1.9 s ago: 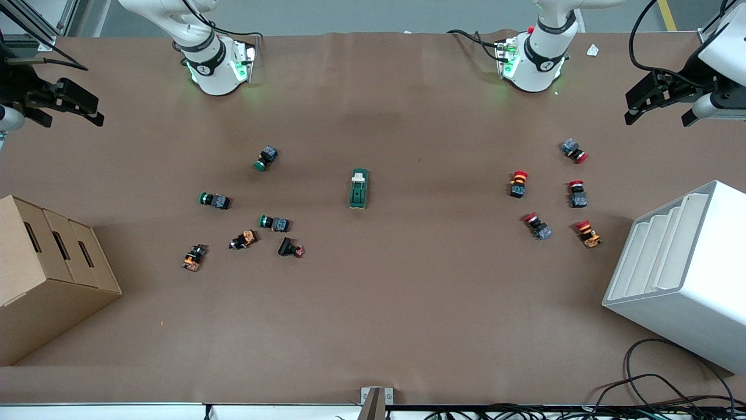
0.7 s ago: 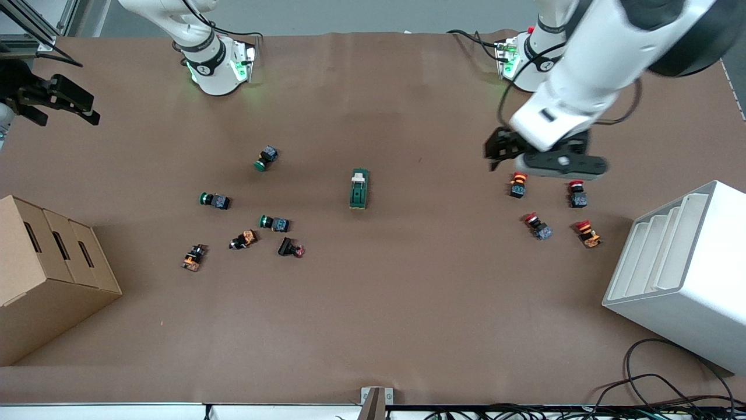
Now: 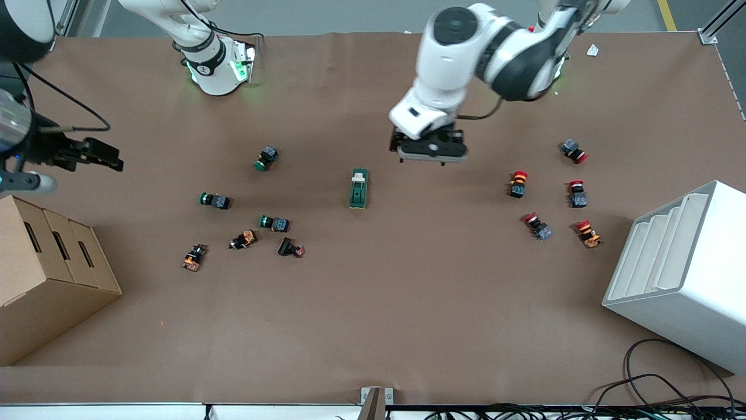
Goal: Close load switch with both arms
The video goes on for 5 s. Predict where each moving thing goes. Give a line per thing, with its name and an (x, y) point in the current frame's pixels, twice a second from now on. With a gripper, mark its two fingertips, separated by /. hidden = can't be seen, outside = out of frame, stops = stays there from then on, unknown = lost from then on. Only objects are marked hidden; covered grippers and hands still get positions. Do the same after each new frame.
robot's left gripper: (401, 160)/(439, 163) (359, 159)/(392, 157) (345, 154)/(374, 151) (344, 163)/(373, 162) (343, 171)/(371, 173) (347, 176)/(374, 178) stops
robot's right gripper: (78, 168)/(122, 168) (147, 181)/(184, 191) (225, 187)/(256, 203) (282, 191)/(310, 209) (315, 188)/(340, 205) (339, 183)/(362, 198) (350, 178)/(372, 193) (354, 174)/(376, 190) (356, 175)/(377, 192) (359, 184)/(380, 202) (359, 191)/(379, 209)

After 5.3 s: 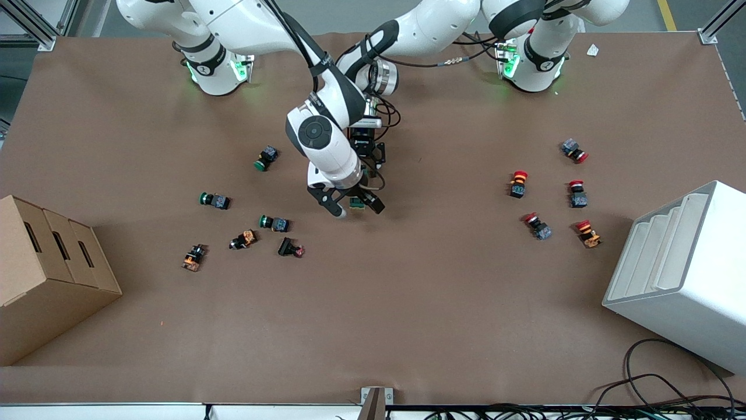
robot's left gripper: (346, 176)/(374, 178) (346, 176)/(374, 178) (346, 176)/(374, 178) (349, 180)/(377, 179) (335, 174)/(365, 166) (366, 193)/(398, 179) (425, 208)/(466, 193) (501, 203)/(550, 191) (572, 177)/(626, 172) (630, 146)/(683, 147) (633, 130)/(686, 133)
robot's right gripper: (357, 192)/(378, 210) (351, 206)/(372, 223) (344, 221)/(366, 237) (276, 239)/(303, 251) (187, 232)/(221, 236) (110, 214)/(149, 214) (92, 197)/(133, 197) (72, 185)/(114, 187) (69, 181)/(111, 182) (54, 171)/(100, 172) (43, 167)/(90, 168)

